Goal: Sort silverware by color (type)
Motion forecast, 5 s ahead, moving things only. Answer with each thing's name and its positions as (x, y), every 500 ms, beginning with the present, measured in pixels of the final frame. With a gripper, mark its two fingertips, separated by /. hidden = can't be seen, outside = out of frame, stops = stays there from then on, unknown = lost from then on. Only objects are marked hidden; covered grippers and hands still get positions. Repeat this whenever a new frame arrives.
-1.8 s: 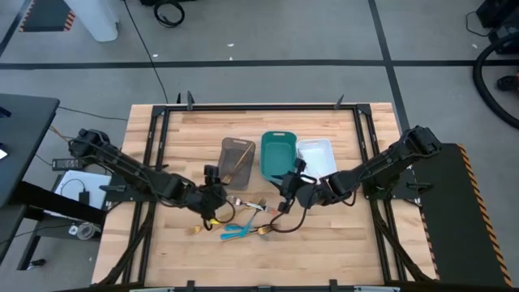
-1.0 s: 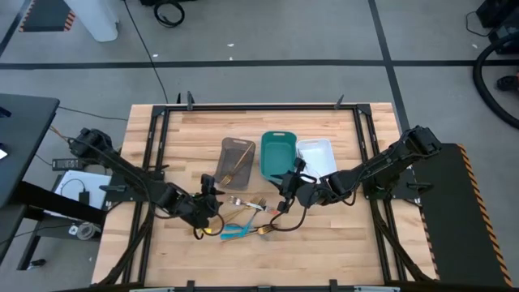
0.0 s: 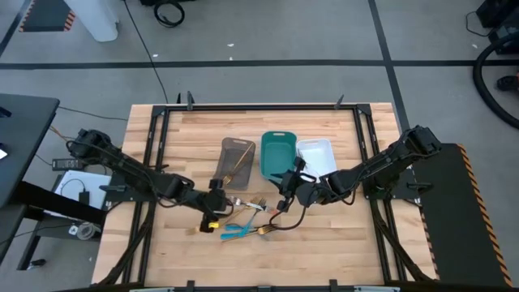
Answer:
blue-handled black fork: (250, 227) (250, 227) (250, 227) (250, 227) (250, 227) (249, 226) (248, 224) (245, 219) (238, 213) (235, 209) (233, 204)
blue-handled black fork: (252, 218) (252, 218) (252, 218) (252, 218) (252, 218) (250, 219) (246, 221) (243, 224) (239, 227) stops
robot's left gripper: (230, 206)/(229, 216) (235, 206)/(235, 215) (244, 209)/(246, 217) (246, 213)/(249, 221) (251, 211)/(255, 219) (250, 214)/(254, 221) (250, 217)/(250, 217) (248, 214)/(248, 215) (238, 209)/(239, 210) (237, 207)/(238, 208) (236, 203)/(236, 204)

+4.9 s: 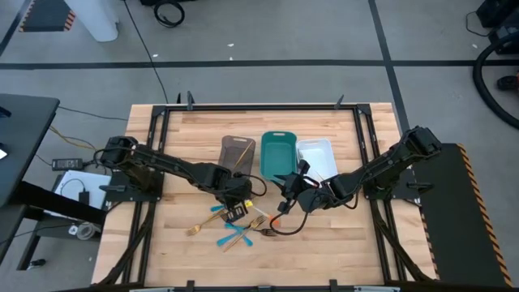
blue-handled black fork: (233, 204) (232, 204) (235, 201) (246, 190) (261, 171) (272, 156) (276, 152) (276, 153) (276, 155) stops
orange-handled silver fork: (260, 213) (260, 221) (260, 226) stops
robot's left gripper: (236, 203)/(236, 204) (234, 201)/(234, 202) (235, 200)/(236, 201) (250, 191)/(250, 191) (268, 165)/(268, 166) (277, 151)/(278, 152) (280, 149)/(281, 149) (280, 148)/(281, 148) (282, 151)/(283, 151) stops
robot's right gripper: (272, 180)/(274, 176) (272, 180)/(274, 176) (272, 180)/(274, 176) (288, 173)/(291, 169) (295, 170)/(298, 167) (301, 168)/(304, 165) stops

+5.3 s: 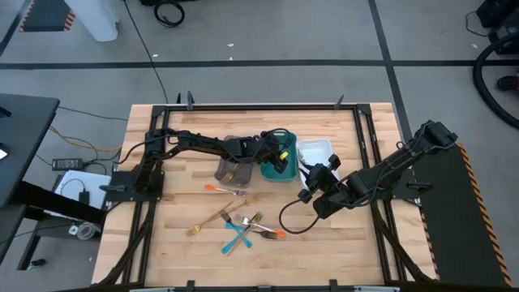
robot's left gripper: (279, 153)/(280, 153) (278, 151)/(282, 154) (280, 147)/(284, 150) (269, 151)/(272, 156) (258, 162)/(260, 169) (240, 190)/(241, 196) (217, 204)/(219, 210) (210, 206)/(211, 212) (210, 212)/(212, 219) (205, 214)/(207, 220) (206, 219)/(209, 223)

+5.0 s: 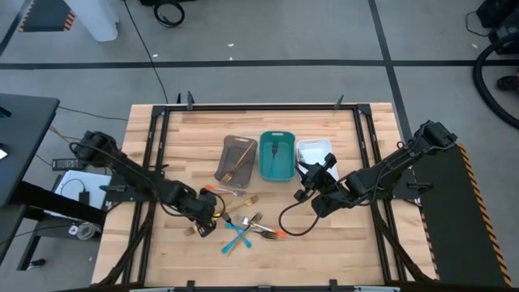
gold fork: (208, 221) (207, 220) (206, 219) (205, 217) (205, 212) (211, 199) (217, 186) (226, 172) (240, 155) (241, 153) (238, 157)
robot's left gripper: (206, 219)/(209, 223) (203, 218)/(206, 222) (201, 218)/(203, 222) (201, 219)/(202, 219) (199, 214)/(200, 215) (203, 209)/(203, 210) (209, 191)/(209, 191) (221, 165)/(222, 166) (239, 156)/(239, 157) (238, 156)/(238, 157) (235, 161)/(236, 162)

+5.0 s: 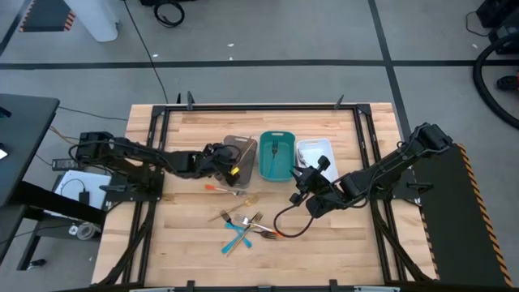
robot's left gripper: (235, 161)/(236, 162) (233, 164)/(234, 164) (233, 165)/(234, 165) (233, 166)/(234, 167) (233, 166)/(234, 167) (233, 167)/(233, 168) (232, 168)/(234, 169) (231, 165)/(236, 171) (230, 159)/(235, 167) (215, 148)/(219, 157) (212, 151)/(216, 160)

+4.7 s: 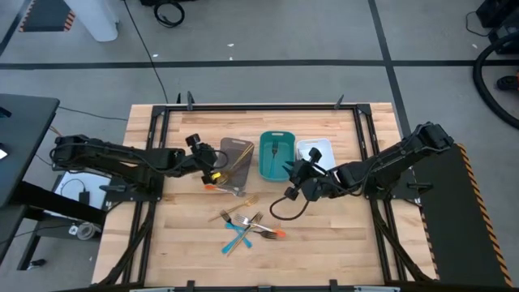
robot's left gripper: (213, 149)/(217, 158) (213, 155)/(216, 164) (217, 177)/(218, 187) (220, 188)/(220, 198) (223, 196)/(222, 206) (230, 207)/(228, 217) (224, 209)/(223, 219) (231, 206)/(232, 215) (233, 203)/(235, 211) stops
robot's right gripper: (283, 166)/(285, 162) (281, 165)/(283, 161) (276, 172)/(278, 168) (276, 176)/(278, 172) (273, 182)/(275, 178) (268, 194)/(269, 190) (264, 197)/(265, 193) (267, 197)/(268, 193) (270, 196)/(271, 192) stops

